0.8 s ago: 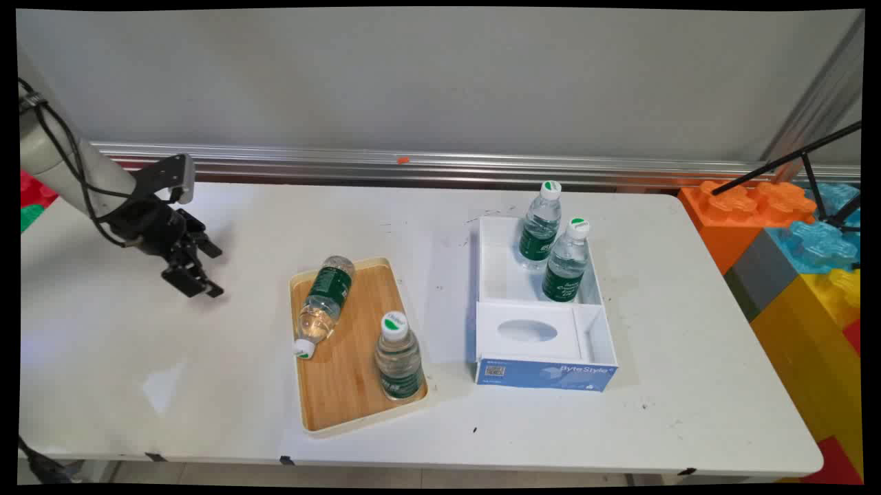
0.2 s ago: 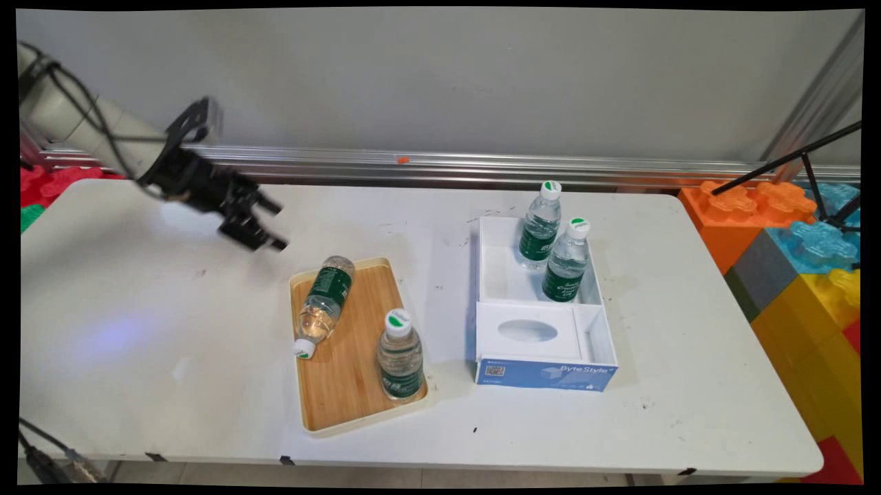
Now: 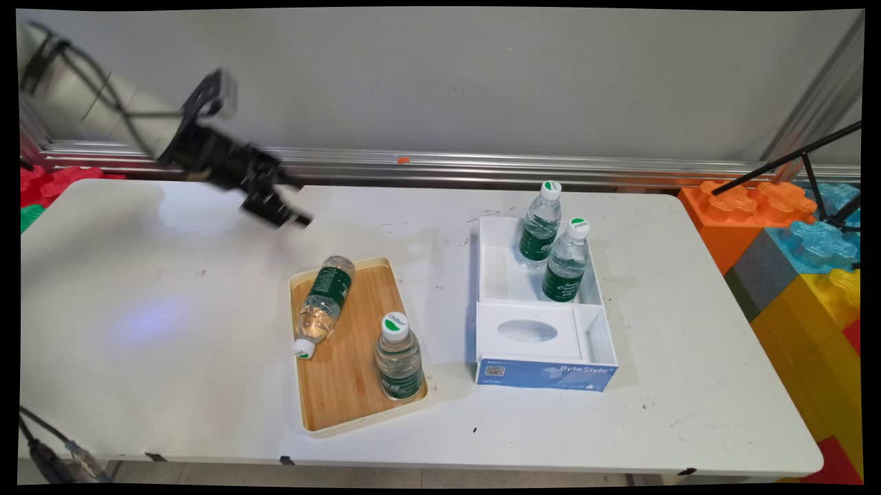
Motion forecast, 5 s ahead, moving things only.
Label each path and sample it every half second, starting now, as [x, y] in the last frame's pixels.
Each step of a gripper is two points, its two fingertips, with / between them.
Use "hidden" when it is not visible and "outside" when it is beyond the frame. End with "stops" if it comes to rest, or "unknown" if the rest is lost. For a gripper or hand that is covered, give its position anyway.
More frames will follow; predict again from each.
clear water bottle with green label: [540, 226] [540, 226] [540, 226] [540, 226] [540, 226] [541, 220] [547, 193] [554, 165] [526, 137] [438, 170] [381, 215]
black two-finger gripper: [308, 221]/[301, 186] [393, 183]/[392, 142] [460, 190]/[467, 148] [488, 204]/[495, 166] [517, 219]/[524, 183] [542, 225]/[548, 191] [555, 193]/[557, 164] [569, 162]/[565, 137] [543, 129]/[538, 105] [451, 164]/[448, 138] [391, 211]/[390, 184]

